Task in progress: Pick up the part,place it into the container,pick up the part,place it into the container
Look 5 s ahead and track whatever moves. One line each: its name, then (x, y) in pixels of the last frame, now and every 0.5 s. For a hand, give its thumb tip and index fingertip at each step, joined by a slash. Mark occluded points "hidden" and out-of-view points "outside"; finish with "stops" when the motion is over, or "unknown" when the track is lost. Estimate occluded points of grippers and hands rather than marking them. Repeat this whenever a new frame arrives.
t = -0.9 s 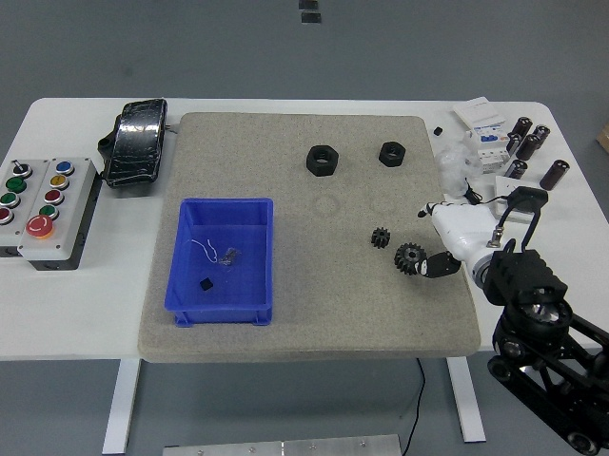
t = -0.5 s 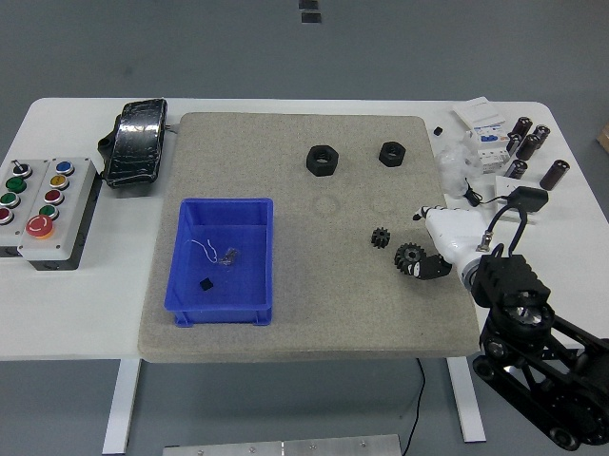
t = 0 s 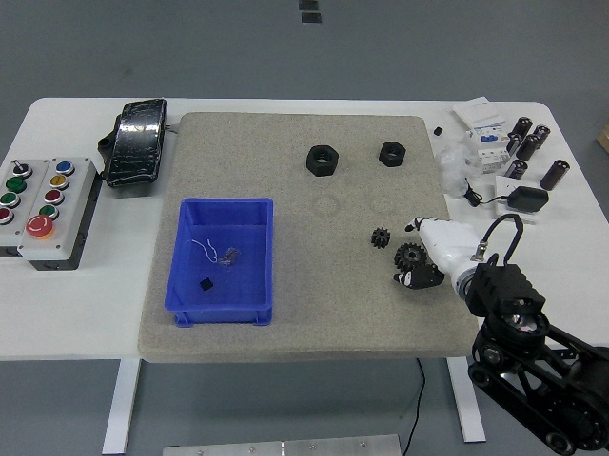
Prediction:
large black gear: (410, 258) (410, 258) (412, 254) (308, 233) (235, 255) (224, 268) (225, 273) (191, 291) (183, 295) stops
white and black robot hand: (396, 277)/(407, 229) (402, 271)/(410, 232) (404, 267)/(411, 237) (305, 251)/(304, 213) (236, 274)/(229, 233) (226, 286)/(217, 246) (221, 283)/(215, 240) (250, 224)/(258, 171) (322, 230)/(330, 180) (352, 258)/(360, 218) (364, 254)/(374, 222)

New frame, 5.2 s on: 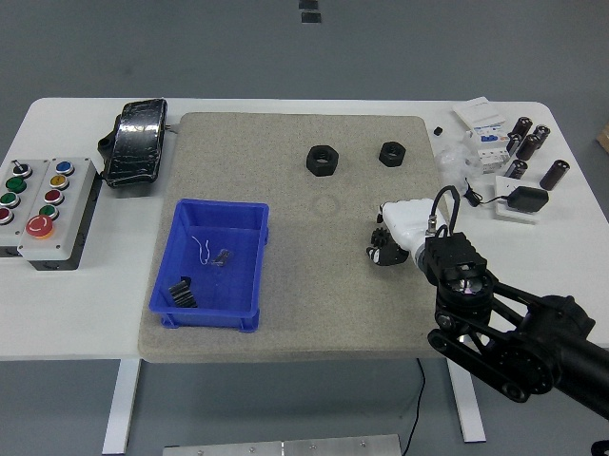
small black gear: (381, 237) (381, 233) (371, 229) (287, 232) (209, 242) (224, 231) (225, 237) stops
white and black robot hand: (368, 250)/(379, 220) (377, 243)/(385, 220) (369, 238)/(373, 216) (288, 244)/(288, 218) (212, 259)/(209, 223) (233, 239)/(236, 189) (305, 175)/(320, 144) (385, 180)/(394, 164) (441, 173)/(445, 156) stops

